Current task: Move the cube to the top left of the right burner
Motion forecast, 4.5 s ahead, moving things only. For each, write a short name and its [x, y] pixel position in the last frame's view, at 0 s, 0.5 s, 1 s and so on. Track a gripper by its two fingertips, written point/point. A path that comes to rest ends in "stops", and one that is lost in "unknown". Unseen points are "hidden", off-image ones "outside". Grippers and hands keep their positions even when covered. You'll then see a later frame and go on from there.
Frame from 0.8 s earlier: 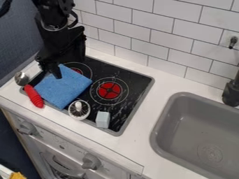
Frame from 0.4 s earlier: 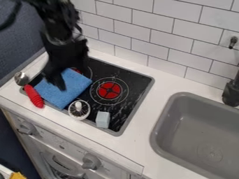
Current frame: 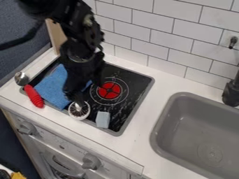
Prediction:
light blue-gray cube: [103, 120] [103, 120] [103, 120] [103, 120] [105, 115] [106, 102] [106, 83] [106, 68] [105, 74] [105, 76]
black robot gripper: [81, 105]/[100, 86] [94, 125]/[112, 108] [99, 133]/[114, 115] [102, 130]/[111, 117] [103, 123]/[111, 113] [103, 109]/[112, 100] [103, 91]/[112, 82] [104, 77]/[114, 68] [103, 82]/[113, 74] [103, 85]/[114, 76]

